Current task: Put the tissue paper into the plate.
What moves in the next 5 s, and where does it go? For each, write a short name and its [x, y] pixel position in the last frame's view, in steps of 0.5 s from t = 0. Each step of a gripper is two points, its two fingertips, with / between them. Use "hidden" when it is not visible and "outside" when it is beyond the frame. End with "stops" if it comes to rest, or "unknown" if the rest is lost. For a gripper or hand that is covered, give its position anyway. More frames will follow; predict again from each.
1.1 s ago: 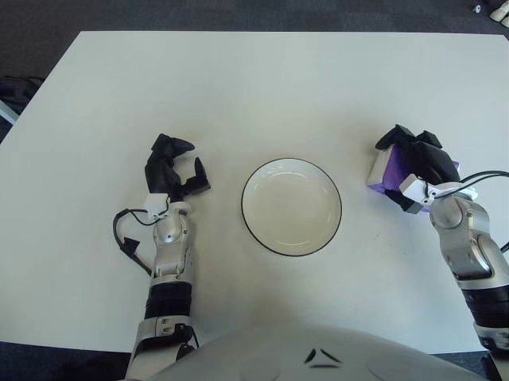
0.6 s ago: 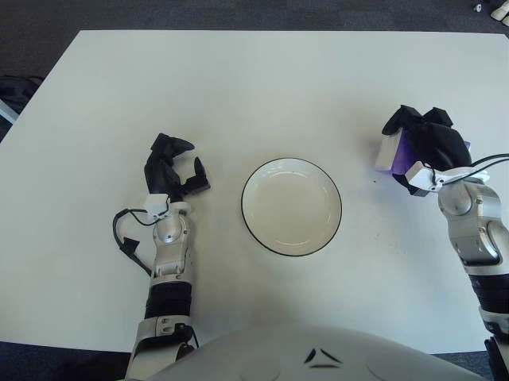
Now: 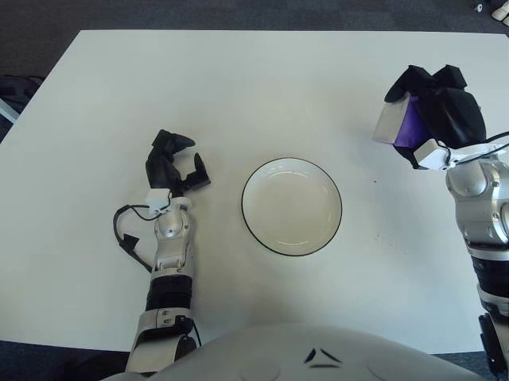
purple tissue pack: [420, 125] [397, 108] [360, 103] [339, 130] [319, 158] [307, 180] [308, 196] [301, 196] [293, 199] stops
right gripper: [394, 147]/[385, 101] [375, 132]/[360, 84] [348, 137]/[318, 89] [334, 162]/[301, 121] [321, 188]/[284, 152] [314, 209]/[274, 178] [316, 223]/[276, 194] [308, 224]/[263, 183] [298, 231]/[248, 160] [299, 229]/[247, 146] [307, 222]/[254, 134]

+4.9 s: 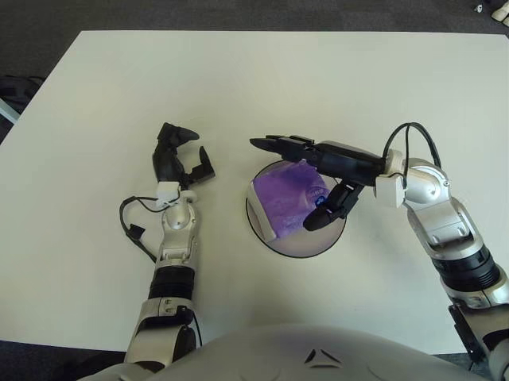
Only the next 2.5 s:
right gripper: [305, 227]/[250, 141] [315, 203]/[270, 104] [316, 170]/[301, 122] [332, 156]/[329, 133] [354, 158]/[357, 146] [366, 167]/[371, 157]

